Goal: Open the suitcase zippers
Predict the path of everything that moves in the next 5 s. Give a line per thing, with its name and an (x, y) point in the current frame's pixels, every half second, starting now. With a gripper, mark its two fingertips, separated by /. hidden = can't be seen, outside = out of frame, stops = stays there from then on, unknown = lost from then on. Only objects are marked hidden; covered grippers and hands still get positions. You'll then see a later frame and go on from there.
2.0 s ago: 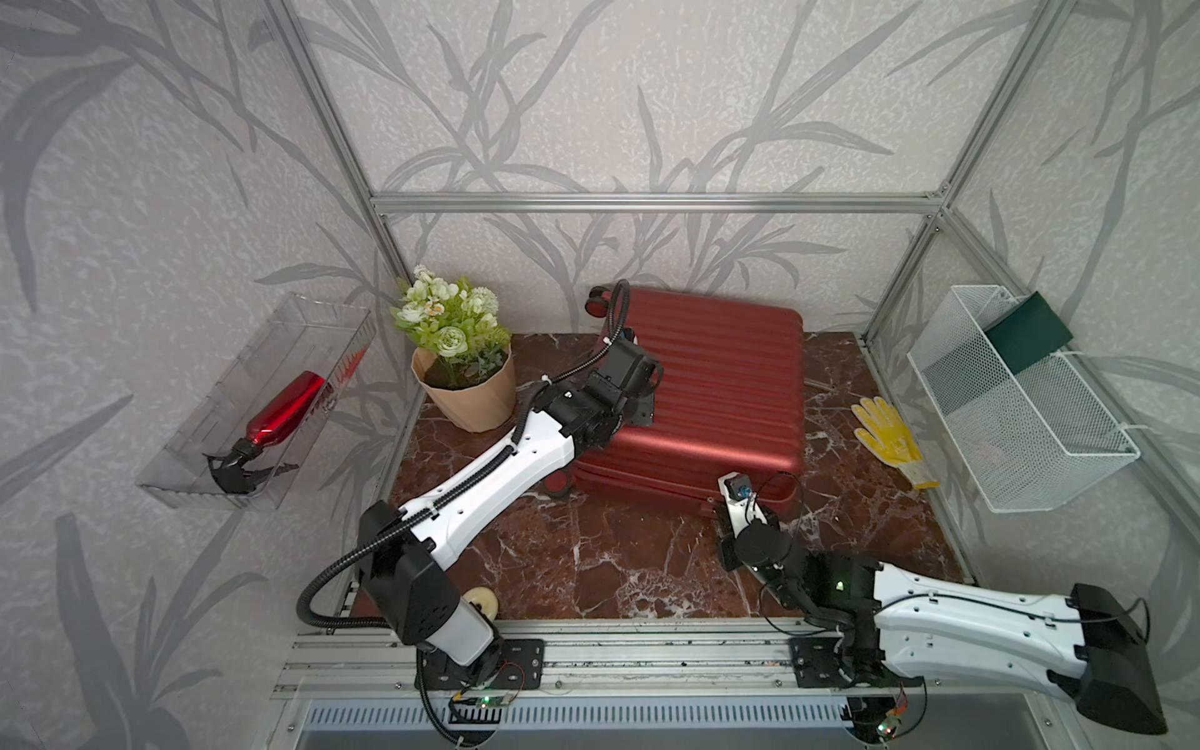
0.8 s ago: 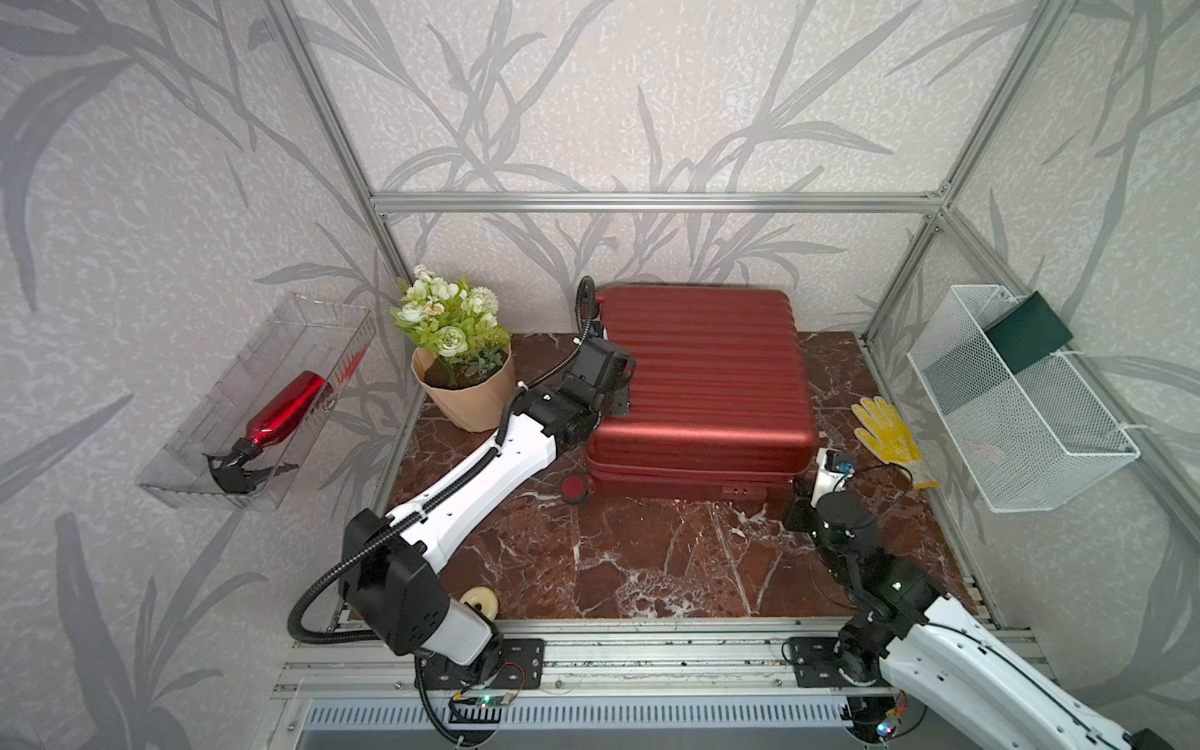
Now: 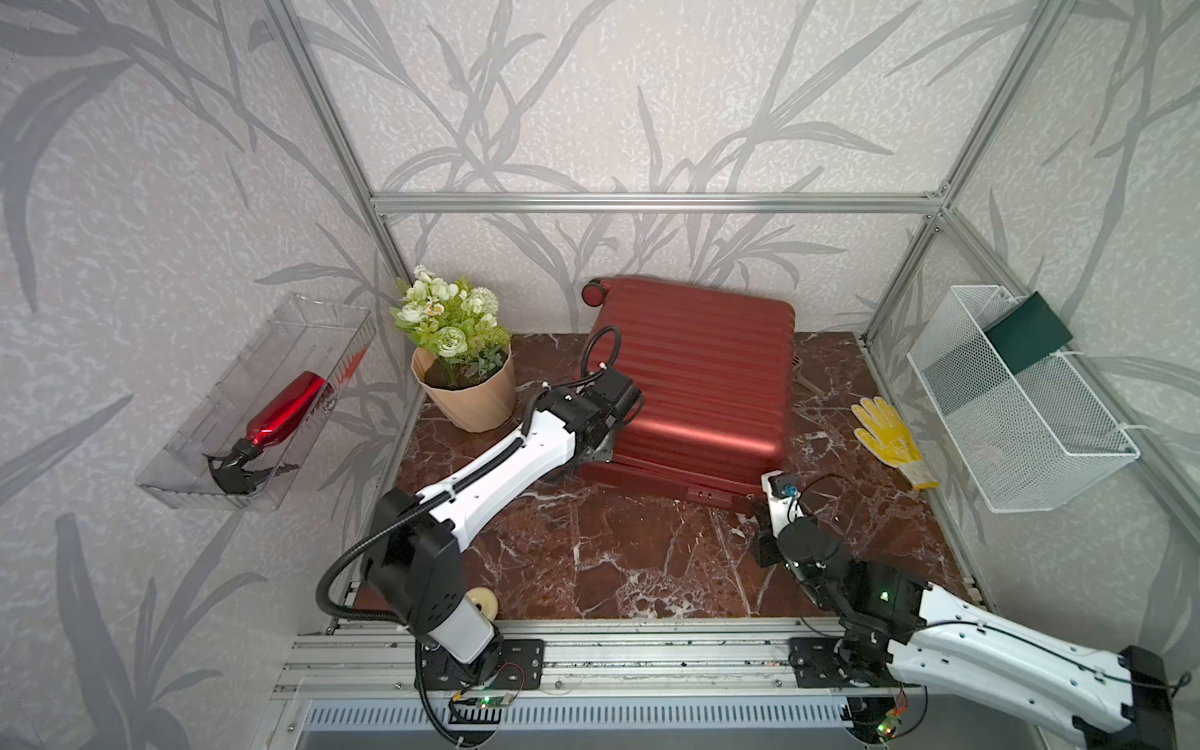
red hard-shell suitcase: (686, 394) (699, 396) (712, 398) (722, 399) (722, 399) (724, 399) (724, 399) (724, 397) (720, 391) stops
left gripper: (615, 441)/(606, 457) (679, 430)/(669, 446) (742, 419)/(732, 435) (791, 411)/(780, 426) (788, 419)/(775, 434) (807, 442)/(792, 459) (809, 464)/(792, 481) (804, 459)/(787, 477) (781, 440)/(766, 456) (770, 457)/(755, 472) (773, 502)/(757, 517)
right gripper: (757, 512)/(765, 508) (743, 521)/(751, 517) (729, 531)/(737, 527) (720, 538)/(727, 534) (726, 536)/(733, 532) (731, 537)/(738, 533) (746, 539)/(754, 536) (764, 532)/(771, 530) (775, 513)/(782, 510) (765, 512)/(772, 509) (746, 529)/(754, 525)

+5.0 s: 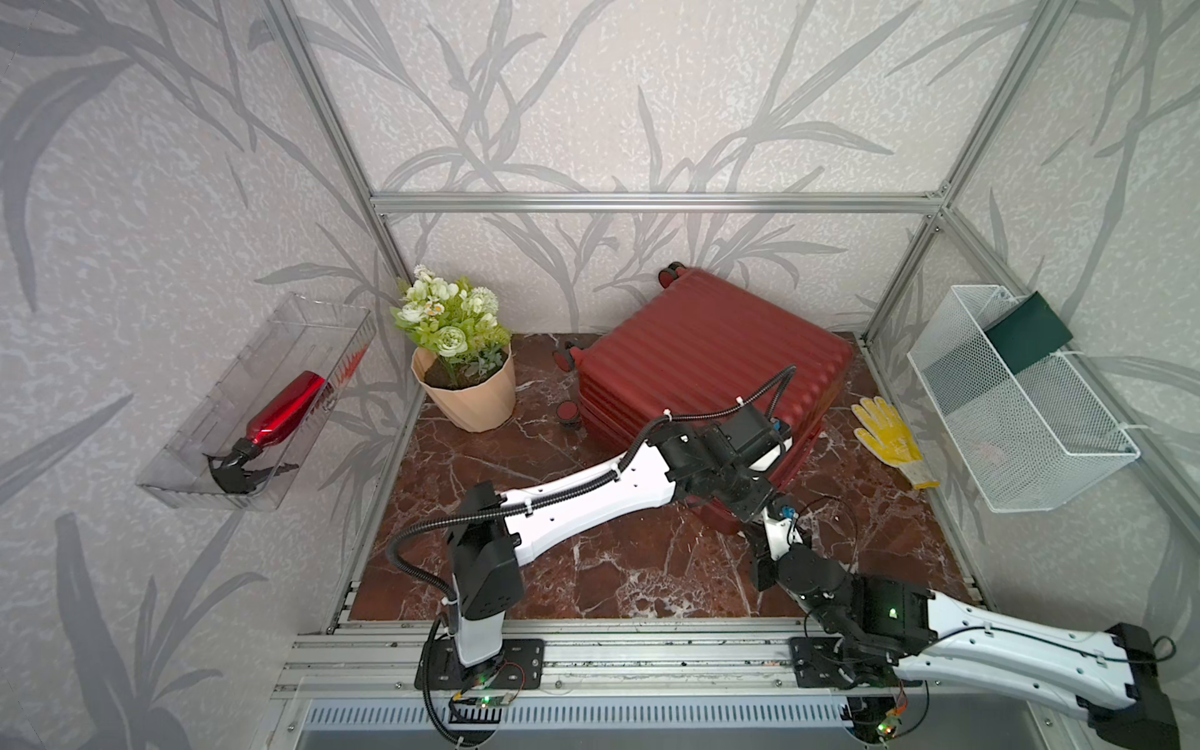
left gripper: (773, 502)/(757, 517) (727, 504)/(712, 522) (743, 503)/(728, 523) (766, 491)/(751, 512) (763, 499)/(748, 518) (725, 492)/(714, 511) (684, 481)/(676, 499) (690, 481)/(682, 497) (696, 475)/(686, 491) (682, 470)/(673, 487) (653, 463)/(644, 480)
right gripper: (746, 529)/(754, 525) (745, 527)/(752, 524) (746, 525)/(753, 522) (749, 524)/(756, 520) (756, 515)/(764, 512) (760, 507)/(768, 503) (759, 501)/(767, 497) (752, 501)/(760, 497) stops

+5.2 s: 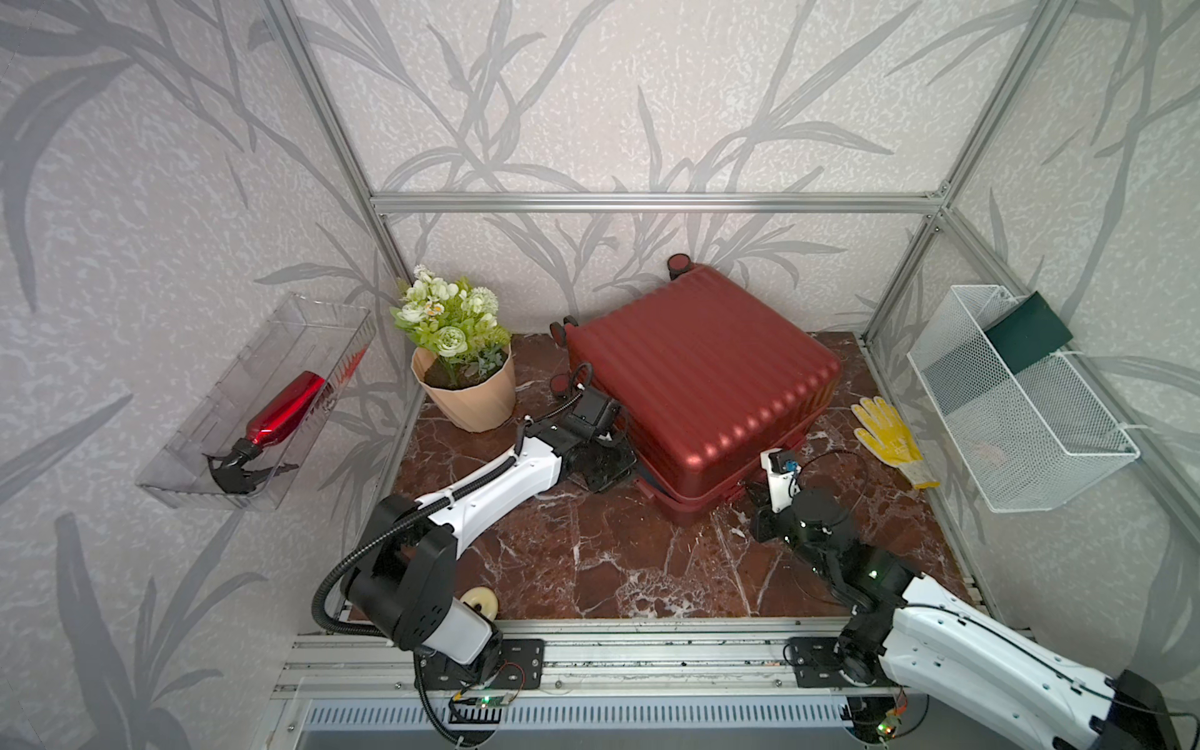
left gripper: (637, 459)/(628, 476) (613, 437)/(605, 454) (588, 414)/(581, 431) (579, 448)/(572, 463) (634, 493)/(626, 506) (658, 486)/(651, 499) (662, 486)/(654, 499) (659, 485)/(651, 498) (665, 478)/(658, 493) (660, 470)/(651, 487) (653, 466)/(645, 485)

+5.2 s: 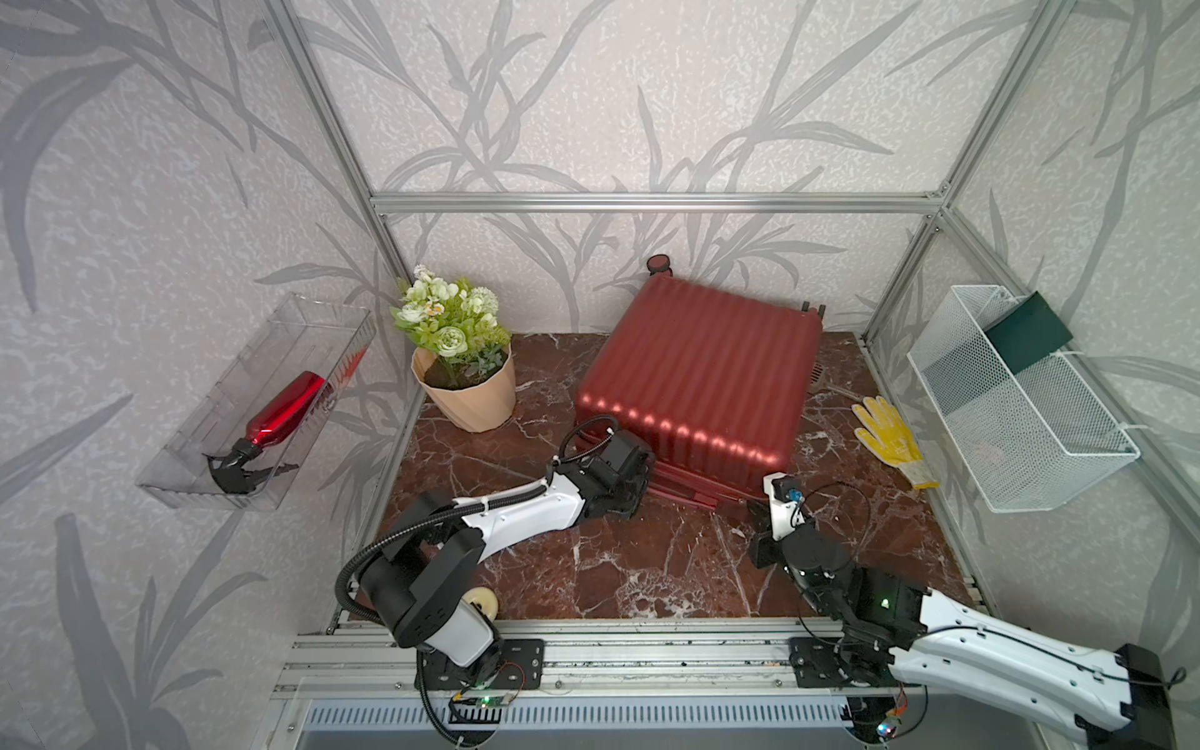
left gripper: (651, 465)/(643, 484) (641, 463)/(634, 482) (636, 467)/(628, 486) (631, 468)/(623, 487) (626, 469)/(619, 487) (632, 474)/(624, 490) (624, 467)/(616, 484) (605, 431)/(601, 450) (588, 355)/(592, 376) (590, 338)/(595, 359) (601, 343)/(612, 363)
right gripper: (748, 506)/(756, 502) (748, 509)/(756, 505) (754, 501)/(761, 497) (762, 484)/(770, 479) (771, 467)/(778, 461) (783, 459)/(792, 452) (799, 458)/(805, 444) (802, 465)/(803, 441) (764, 469)/(762, 442) (750, 442)/(747, 417) (744, 422)/(740, 401)

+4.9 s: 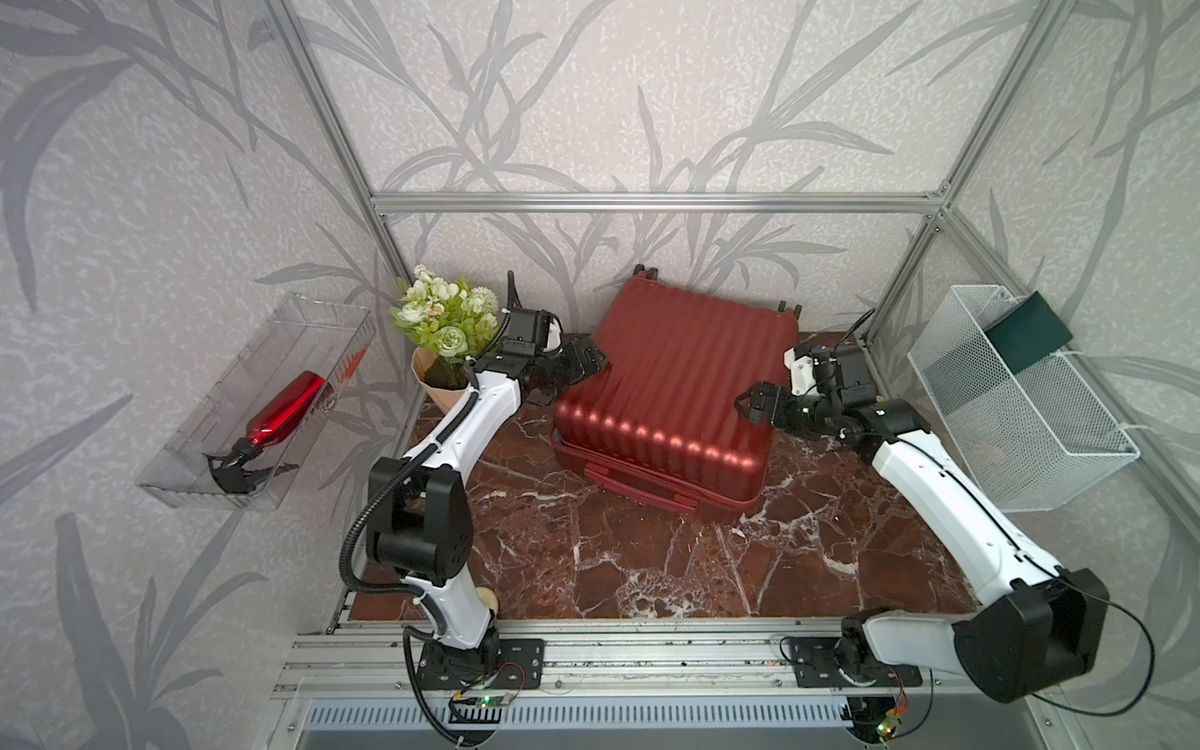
red hard-shell suitcase: (677, 396) (687, 398) (697, 401) (705, 403) (705, 403) (705, 403) (708, 397) (712, 389) (714, 380) stops
left gripper: (598, 347)/(609, 366) (615, 327)/(623, 352) (632, 307)/(636, 339) (644, 287)/(646, 323) (641, 270)/(643, 298) (651, 272)/(649, 300) (643, 287)/(638, 315) (635, 311)/(630, 339) (634, 339)/(630, 367) stops
right gripper: (743, 416)/(739, 396) (750, 446)/(745, 422) (757, 477)/(751, 448) (763, 508)/(755, 477) (761, 542)/(752, 516) (744, 527)/(741, 502) (755, 487)/(753, 461) (760, 464)/(759, 437) (758, 445)/(756, 420) (757, 449)/(752, 421) (753, 456)/(747, 426)

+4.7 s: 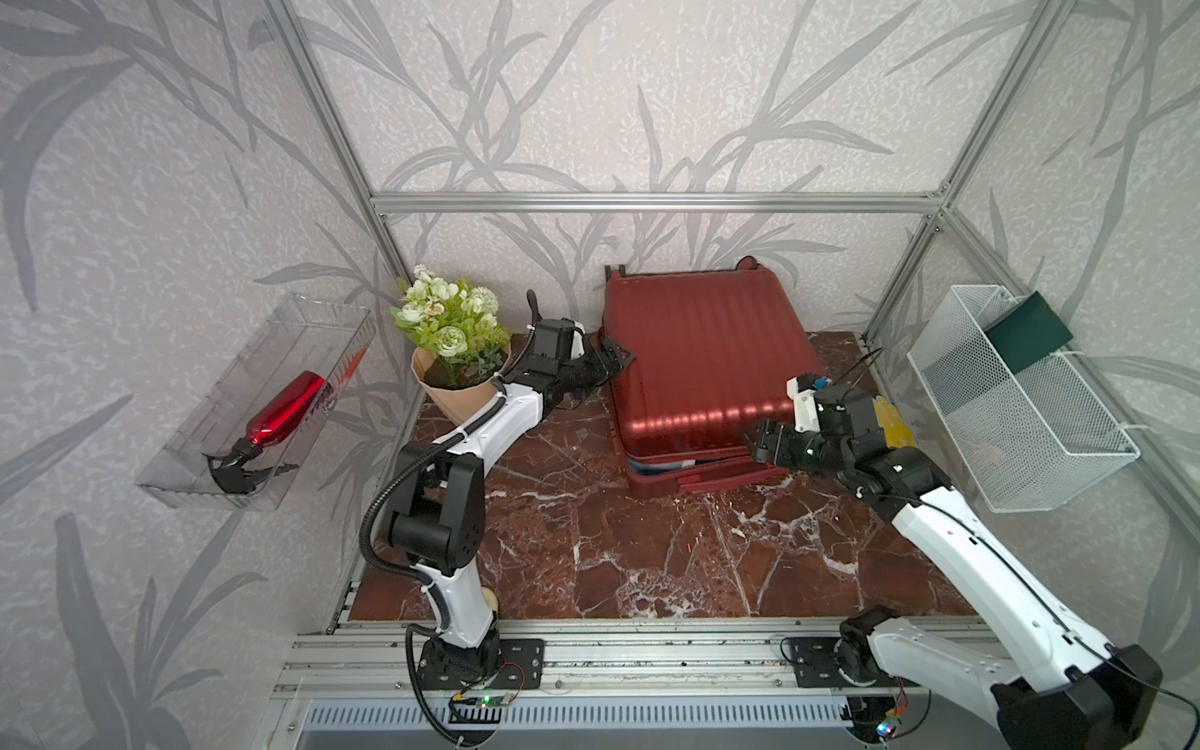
red hard-shell suitcase: (714, 379) (714, 379) (717, 379) (723, 380) (742, 388) (766, 398) stops
left gripper: (624, 345)/(632, 362) (628, 336)/(618, 361) (628, 330)/(612, 359) (640, 347)/(624, 376) (686, 384)/(670, 411) (717, 384)/(693, 424) (693, 382)/(671, 431) (655, 392)/(645, 436) (633, 362)/(634, 396) (631, 309)/(639, 330) (643, 319)/(647, 341)
right gripper: (754, 457)/(748, 429) (752, 455)/(747, 424) (778, 420)/(781, 389) (784, 354)/(794, 328) (784, 319)/(791, 295) (766, 315)/(769, 288) (764, 302)/(769, 276) (758, 292)/(760, 268) (733, 307)/(734, 280) (771, 335)/(775, 301) (804, 384)/(809, 350)

